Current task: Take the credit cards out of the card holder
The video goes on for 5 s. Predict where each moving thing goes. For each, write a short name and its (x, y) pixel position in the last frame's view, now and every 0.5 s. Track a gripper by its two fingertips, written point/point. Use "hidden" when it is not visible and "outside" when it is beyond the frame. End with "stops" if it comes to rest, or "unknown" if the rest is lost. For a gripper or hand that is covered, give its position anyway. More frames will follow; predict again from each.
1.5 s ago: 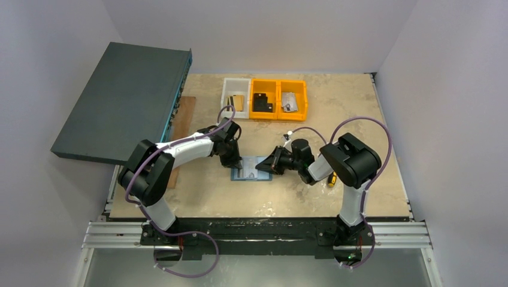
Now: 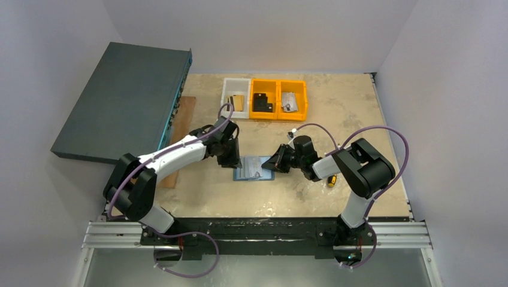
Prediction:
silver credit card: (252, 168) (254, 168) (254, 168) (256, 168) (266, 166) (271, 147) (288, 110) (291, 100) hidden hidden hidden
robot's left gripper: (238, 167)/(241, 167) (248, 168)/(248, 168) (248, 169)/(248, 169) (248, 169)/(248, 169) (247, 169)/(247, 169) (240, 162)/(250, 161) (220, 150)/(240, 149) (217, 152)/(237, 152) (217, 153)/(237, 153) (216, 154)/(236, 153) (212, 155)/(232, 152)
robot's right gripper: (263, 166)/(263, 166) (263, 165)/(263, 165) (259, 163)/(261, 165) (259, 165)/(259, 165) (270, 162)/(270, 162) (272, 149)/(272, 149) (294, 105)/(294, 105) (296, 97)/(296, 97) (294, 88)/(300, 92) (282, 100)/(290, 104) (248, 157)/(258, 157)

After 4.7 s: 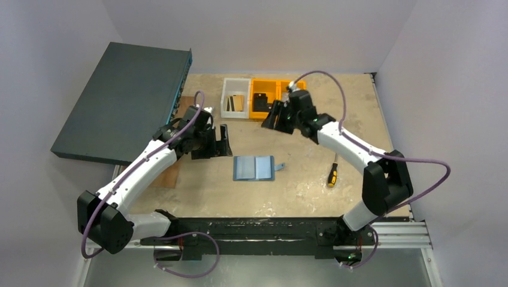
robot's left gripper: (212, 157)/(232, 154) (213, 155)/(232, 152) (214, 158)/(233, 154) (223, 166)/(235, 163) (237, 166)/(239, 166) (244, 166)/(246, 165) (247, 166)/(247, 166) (249, 164)/(249, 164) (254, 164)/(260, 162) (264, 161)/(270, 160) (265, 166)/(270, 164)
robot's right gripper: (263, 124)/(273, 127) (247, 162)/(257, 162) (246, 164)/(253, 164) (253, 164)/(253, 164) (253, 164)/(253, 164) (253, 164)/(253, 164) (252, 164)/(253, 164) (250, 155)/(257, 156) (260, 149)/(269, 150) (270, 147)/(279, 149) (271, 149)/(278, 151)

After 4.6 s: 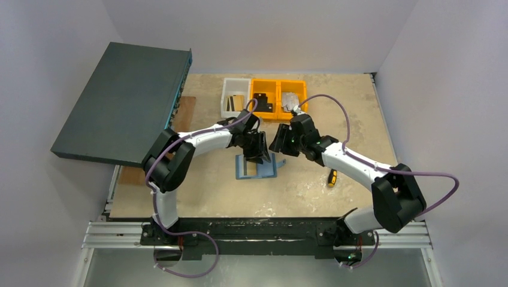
robot's left gripper: (265, 163)/(271, 161) (264, 165)/(269, 163) (248, 158)/(251, 157) (244, 163)/(244, 163) (245, 166)/(245, 166) (246, 168)/(246, 168) (245, 174)/(245, 174) stops
robot's right gripper: (270, 147)/(279, 149) (271, 150)/(278, 151) (260, 156)/(265, 157) (253, 161)/(258, 162) (251, 161)/(255, 162) (251, 168)/(255, 169) (251, 173)/(254, 174) (253, 173)/(255, 174) (255, 173)/(256, 174) (257, 173)/(257, 173) (260, 173)/(260, 173)

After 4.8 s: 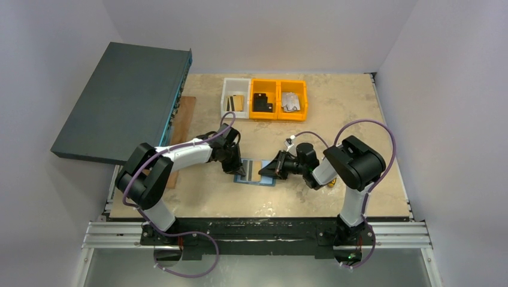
gold credit card: (254, 171) (254, 171) (254, 171) (254, 171) (254, 171) (256, 171) (259, 170) (263, 170) (266, 169) (265, 162) (260, 149)
robot's left gripper: (244, 174)/(244, 174) (244, 174)/(244, 174) (244, 174)/(244, 174) (244, 174)/(244, 174) (244, 174)/(244, 174) (244, 174)/(244, 174) (244, 174)/(244, 174) (244, 174)/(244, 174) (240, 173)/(240, 173) (236, 164)/(249, 161) (245, 149)/(254, 143)
robot's right gripper: (260, 172)/(260, 172) (260, 171)/(261, 172) (258, 170)/(258, 171) (258, 170)/(258, 171) (258, 171)/(259, 172) (260, 172)/(260, 172) (265, 171)/(265, 171) (267, 170)/(267, 170) (270, 168)/(270, 168) (270, 164)/(270, 164) (264, 147)/(264, 147)

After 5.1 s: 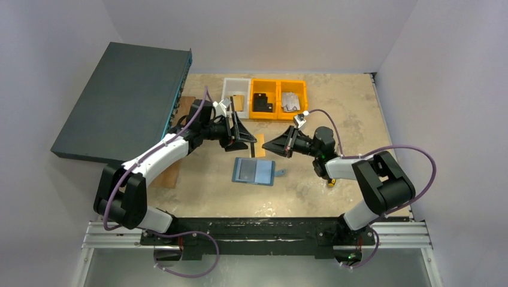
gold credit card: (258, 145) (257, 143) (252, 132) (245, 114) (237, 97) (234, 91) (235, 97) stops
robot's left gripper: (249, 146)/(256, 140) (256, 140)/(256, 140) (252, 139)/(252, 139) (233, 100)/(233, 100) (230, 89)/(230, 89) (229, 92)/(230, 92) (225, 91)/(236, 91) (228, 91)/(241, 90) (219, 132)/(233, 132) (209, 156)/(222, 156) (209, 159)/(223, 159)
robot's right gripper: (263, 146)/(263, 146) (263, 144)/(263, 144) (262, 135)/(267, 145) (273, 139)/(286, 148) (279, 140)/(294, 148) (280, 142)/(295, 150) (279, 143)/(294, 151) (278, 146)/(293, 153) (257, 159)/(275, 163) (242, 164)/(258, 165) (244, 167)/(254, 166)

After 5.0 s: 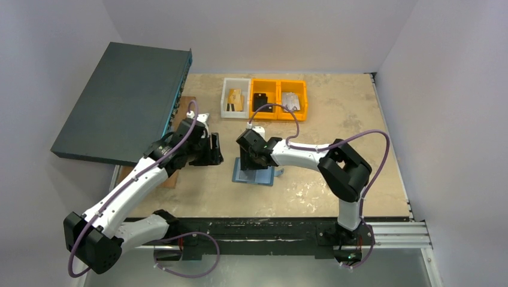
robot's left gripper: (209, 159)/(223, 159) (221, 166)/(231, 165) (235, 174)/(239, 174) (240, 171)/(241, 171) (243, 175)/(243, 175) (243, 174)/(243, 174) (245, 175)/(245, 175) (250, 176)/(250, 176) (256, 174)/(256, 174) (265, 178)/(265, 178) (259, 171)/(259, 171)
robot's right gripper: (244, 167)/(254, 166) (251, 167)/(251, 167) (252, 168)/(252, 168) (251, 170)/(251, 170) (252, 170)/(252, 170) (256, 170)/(259, 171) (257, 171)/(259, 171) (257, 171)/(259, 171) (259, 160)/(263, 161) (269, 157)/(274, 158) (266, 161)/(272, 162)

